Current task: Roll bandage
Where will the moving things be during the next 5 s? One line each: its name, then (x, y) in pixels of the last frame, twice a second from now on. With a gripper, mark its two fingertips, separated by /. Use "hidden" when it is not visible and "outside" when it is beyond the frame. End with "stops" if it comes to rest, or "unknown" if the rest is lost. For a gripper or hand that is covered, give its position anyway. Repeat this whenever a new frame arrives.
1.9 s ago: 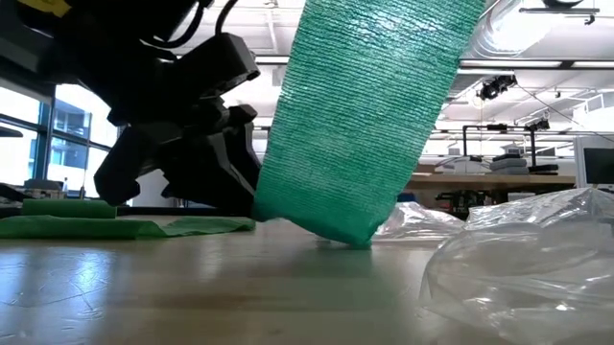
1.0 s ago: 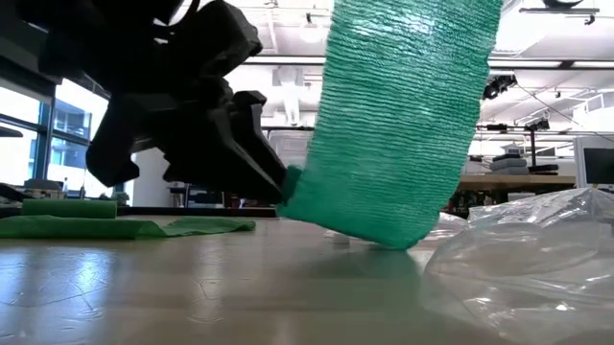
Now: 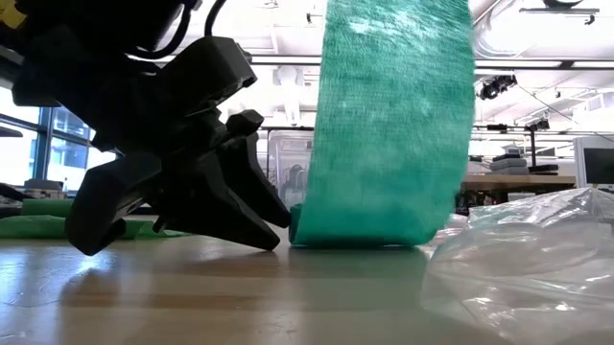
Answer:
teal green bandage: (386, 132) (348, 151) (349, 207) (351, 221) (352, 221) (352, 221) (349, 223) (349, 223) (342, 220) (330, 210) (310, 182)
robot's left gripper: (289, 223)/(277, 243) (290, 224)/(278, 244) (288, 226)/(277, 246) (283, 231)/(273, 249) (289, 235)/(280, 250) (284, 235)/(285, 241) (289, 237)/(287, 243) (288, 238)/(285, 244) (294, 228)/(293, 233) (292, 221)/(292, 230) (279, 135)/(277, 132)
robot's right gripper: outside (346, 41)/(346, 41) (334, 108)/(338, 109) (446, 132)/(427, 141) (424, 224)/(419, 231) (416, 220)/(410, 230) (402, 234)/(398, 243) (402, 233)/(398, 243) (393, 224)/(390, 235) (375, 201)/(371, 214) (345, 176)/(345, 187)

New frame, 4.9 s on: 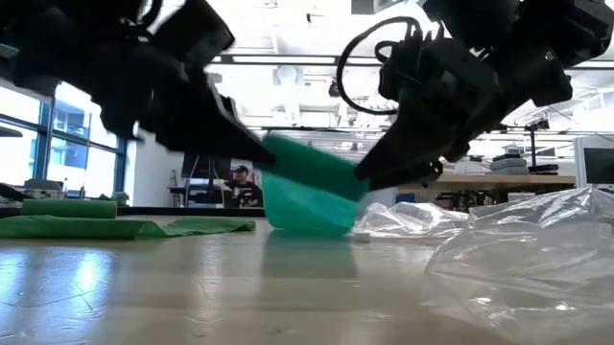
teal green bandage: (312, 185) (301, 171) (306, 123) (291, 69) (308, 101) (379, 107) (316, 193) (314, 194) (321, 169) (365, 79) (345, 114)
robot's left gripper: (279, 153)/(277, 153) (288, 103)/(290, 93) (281, 18)/(282, 16) outside outside outside (296, 117)/(296, 117) (295, 116)/(296, 115) (295, 118)/(295, 117) (288, 142)/(289, 142) (290, 187)/(291, 187)
robot's right gripper: (352, 188)/(352, 199) (336, 165)/(336, 175) (351, 68)/(351, 77) (435, 53)/(425, 62) (470, 34)/(447, 66) outside (391, 175)/(388, 180) (376, 236)/(374, 238) (384, 254)/(383, 254) outside outside

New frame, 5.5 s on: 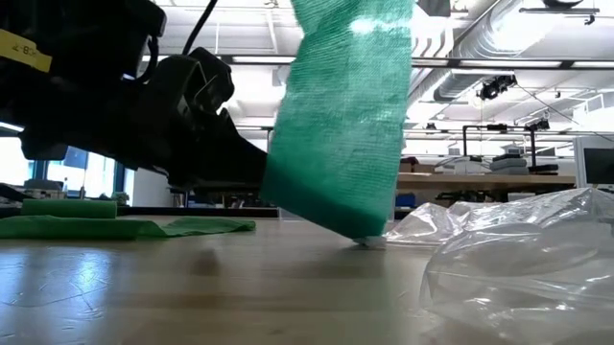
teal green bandage: (342, 125) (335, 128) (338, 131) (360, 137) (382, 142) (388, 145) (371, 142) (353, 140) (350, 147) (350, 151) (352, 200)
robot's left gripper: (295, 185)/(295, 185) (288, 203)/(288, 199) (278, 223)/(276, 221) (285, 206)/(283, 201) (279, 213)/(276, 207) (285, 187)/(279, 178) (284, 199)/(280, 194) (291, 208)/(292, 208) (292, 211)/(294, 214) (292, 217)/(295, 220) (292, 220)/(294, 223)
robot's right gripper: outside outside (382, 18)/(382, 18) (398, 40)/(398, 40) (431, 52)/(431, 52) (413, 56)/(413, 56) (365, 31)/(365, 31) (350, 35)/(350, 35) (340, 46)/(340, 46) (341, 57)/(341, 57) (375, 124)/(380, 124)

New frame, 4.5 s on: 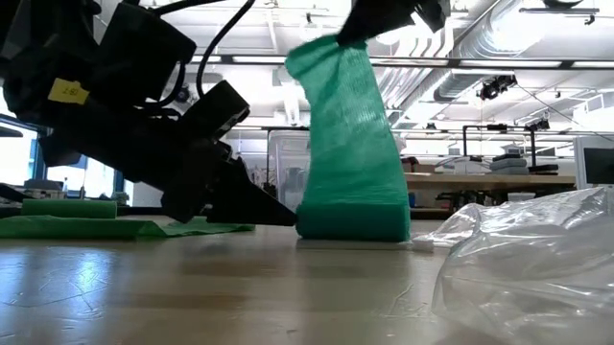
teal green bandage: (350, 151) (352, 200) (353, 219) (353, 220) (356, 220) (369, 221) (383, 221) (388, 219) (387, 214) (385, 201) (381, 151)
robot's left gripper: (292, 217)/(295, 220) (292, 220)/(294, 223) (290, 230)/(291, 232) (299, 235)/(301, 238) (292, 220)/(296, 223) (327, 229)/(331, 233) (326, 229)/(330, 232) (327, 229)/(331, 230) (341, 209)/(347, 206) (348, 197)/(354, 193) (364, 143)/(364, 142)
robot's right gripper: (341, 57)/(341, 57) (375, 124)/(380, 124) (432, 159)/(436, 153) (411, 228)/(414, 232) (397, 218)/(402, 225) (377, 197)/(383, 208) (414, 215)/(416, 222) (427, 195)/(429, 203) (441, 224)/(443, 232) (426, 211)/(427, 220) (420, 140)/(420, 157)

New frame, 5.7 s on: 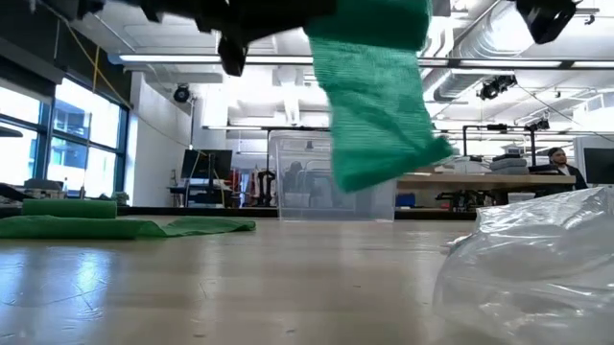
teal green bandage: (376, 81) (361, 107) (345, 132) (355, 152) (366, 172) (360, 196) (355, 219) (389, 197) (439, 84) (460, 36) (467, 127)
robot's left gripper: (333, 9)/(333, 9) outside (327, 62)/(327, 61) (334, 77)/(335, 77) (329, 137)/(329, 136) (328, 207)/(328, 207) (325, 207)/(325, 207) (319, 211)/(319, 211) (359, 151)/(360, 151) (369, 13)/(369, 12) (312, 138)/(312, 138)
robot's right gripper: outside/(460, 4) (501, 22)/(475, 45) (430, 168)/(418, 162) (449, 176)/(430, 181) (452, 139)/(432, 148) (390, 197)/(383, 197) (400, 265)/(395, 264) (485, 186)/(485, 186) (524, 9)/(524, 9) (531, 103)/(531, 103) outside

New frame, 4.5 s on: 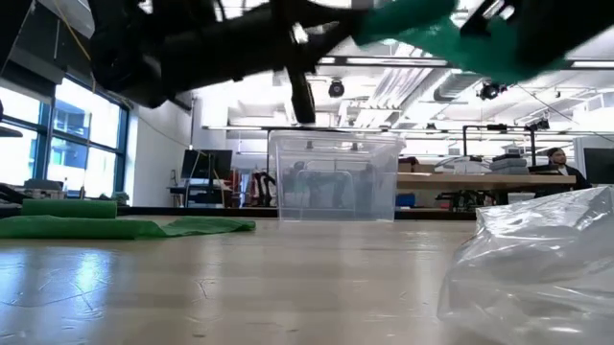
teal green bandage: (460, 36) (467, 127) (380, 117) (361, 109) (355, 108) (359, 117) (368, 132) (376, 132) stops
robot's left gripper: (369, 13)/(369, 12) (312, 138)/(312, 138) (296, 199)/(296, 199) (299, 187)/(300, 186) (294, 187)/(294, 186) (303, 191)/(304, 188) (301, 218)/(301, 215) (298, 221)/(297, 212) (309, 199)/(308, 181) (312, 190)/(308, 169) (298, 209)/(287, 194)
robot's right gripper: (531, 103)/(531, 103) outside outside outside outside outside outside (403, 11)/(403, 11) (403, 9)/(403, 9) (406, 8)/(406, 8) outside

